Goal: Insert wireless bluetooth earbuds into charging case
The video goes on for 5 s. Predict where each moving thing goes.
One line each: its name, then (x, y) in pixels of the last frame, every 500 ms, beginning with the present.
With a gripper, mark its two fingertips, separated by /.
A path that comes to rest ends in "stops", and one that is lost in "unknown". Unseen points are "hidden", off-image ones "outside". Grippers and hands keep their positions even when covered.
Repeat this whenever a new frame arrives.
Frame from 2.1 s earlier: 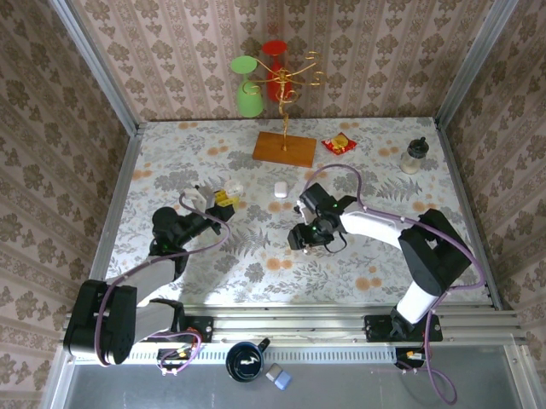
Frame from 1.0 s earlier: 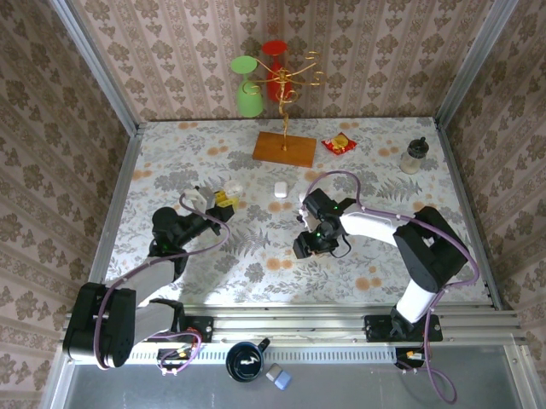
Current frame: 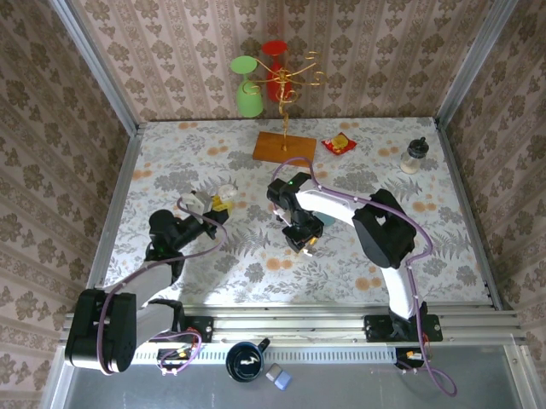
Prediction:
round white charging case: (227, 193) (226, 193) (226, 193) (230, 193) (247, 193) (258, 196) (261, 196) (260, 194) (258, 192) (255, 191) (251, 194)
small white earbud: (308, 253) (308, 253) (307, 253) (305, 251) hidden (264, 193) (263, 193) (261, 192) (259, 192) (259, 191) hidden
robot's left gripper: (227, 199)/(231, 202) (227, 200)/(230, 203) (227, 200)/(230, 203) (227, 199)/(230, 202) (248, 197)/(251, 201) (261, 201)/(263, 204) (262, 202)/(264, 206) (261, 200)/(263, 204) (260, 197)/(262, 201) (256, 195)/(259, 199) (252, 200)/(255, 203)
robot's right gripper: (298, 249)/(307, 242) (299, 252)/(306, 246) (302, 251)/(306, 248) (293, 238)/(297, 236) (273, 194)/(276, 192) (267, 185)/(269, 183) (264, 190)/(266, 188) (263, 188)/(265, 186) (262, 190)/(264, 188) (262, 188)/(272, 181) (254, 180)/(269, 171)

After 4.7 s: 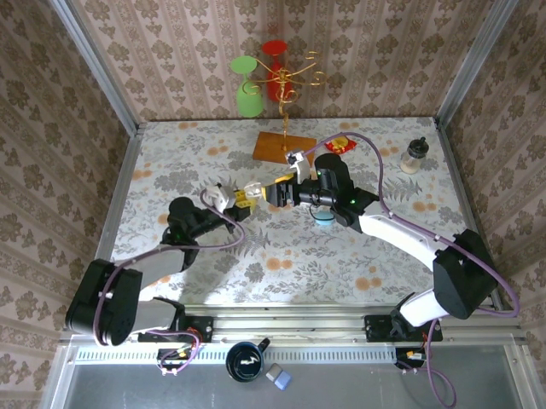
round white charging case: (253, 190) (249, 197) (246, 202) (246, 204) (247, 206) (251, 211) (257, 218) (258, 220) (266, 212) (278, 210) (288, 218)
robot's left gripper: (253, 196)/(256, 199) (249, 202)/(252, 206) (243, 205)/(247, 209) (244, 206)/(247, 209) (244, 210)/(247, 214) (244, 213)/(247, 216) (251, 220)/(253, 224) (253, 222)/(255, 226) (249, 212)/(259, 231) (241, 205)/(259, 234) (254, 214)/(266, 244)
robot's right gripper: (262, 188)/(274, 180) (245, 181)/(261, 171) (252, 198)/(267, 187) (255, 192)/(270, 182) (240, 195)/(256, 185) (262, 209)/(277, 195) (270, 228)/(270, 204) (255, 225)/(254, 217) (259, 224)/(258, 218) (282, 198)/(286, 195) (284, 221)/(288, 222)

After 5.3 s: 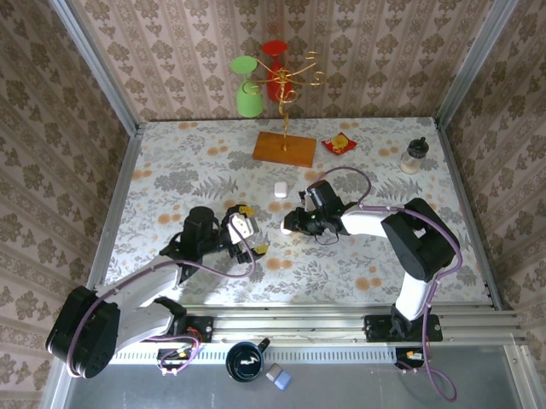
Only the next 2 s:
robot's left gripper: (256, 214)/(267, 244) (242, 206)/(259, 233) (178, 198)/(208, 205) (169, 199)/(198, 200) (164, 193)/(193, 192)
robot's right gripper: (283, 224)/(289, 226) (292, 198)/(313, 198) (360, 190)/(391, 189) stops

